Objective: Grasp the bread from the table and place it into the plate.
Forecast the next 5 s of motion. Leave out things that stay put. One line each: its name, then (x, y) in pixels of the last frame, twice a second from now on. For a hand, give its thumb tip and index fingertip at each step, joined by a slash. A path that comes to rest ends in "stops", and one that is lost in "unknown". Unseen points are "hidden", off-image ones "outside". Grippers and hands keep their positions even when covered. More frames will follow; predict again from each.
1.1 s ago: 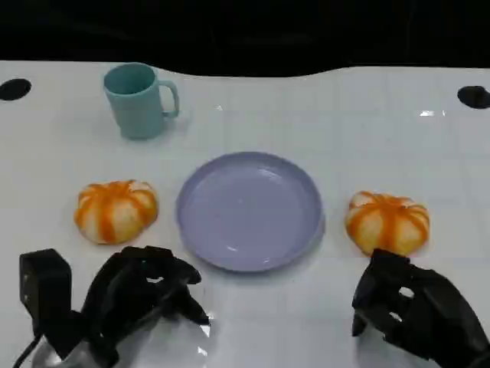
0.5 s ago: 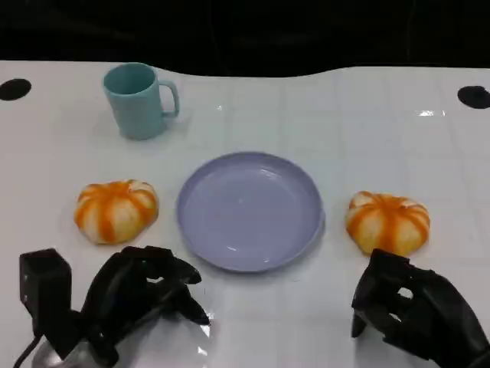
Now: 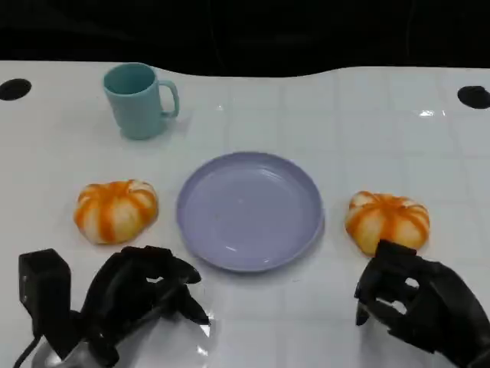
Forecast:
orange-striped bread roll: (387, 224) (387, 224) (387, 224) (387, 224) (388, 224) (387, 222) (383, 218) (374, 214) (362, 194) (321, 184) (280, 175)
left robot hand: (207, 323)/(200, 279) (207, 322)/(200, 278) (207, 321)/(201, 278) (207, 322)/(200, 278) (207, 326)/(200, 283) (208, 328)/(201, 285) (209, 330)/(202, 286) stops
right robot hand: (359, 300)/(358, 295) (372, 290)/(359, 236) (382, 278)/(359, 184) (383, 262)/(356, 170) (379, 256)/(352, 177) (375, 253)/(352, 190) (365, 248)/(348, 191) (353, 244)/(341, 198) (343, 226)/(329, 180) (306, 218)/(288, 172) (269, 210)/(247, 165)

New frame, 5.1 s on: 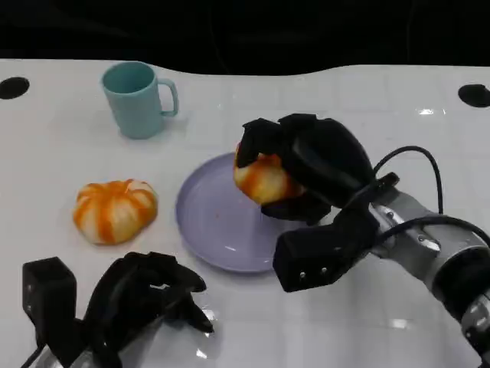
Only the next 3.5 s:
orange-striped bread roll: (272, 173) (252, 205) (237, 230) (241, 230) (245, 231) stops
right robot hand: (262, 209)/(239, 164) (255, 220)/(225, 167) (253, 231)/(219, 175) (272, 245)/(247, 204) (290, 259)/(275, 233) (310, 277)/(308, 268) (332, 297)/(337, 296) (346, 311)/(350, 310)

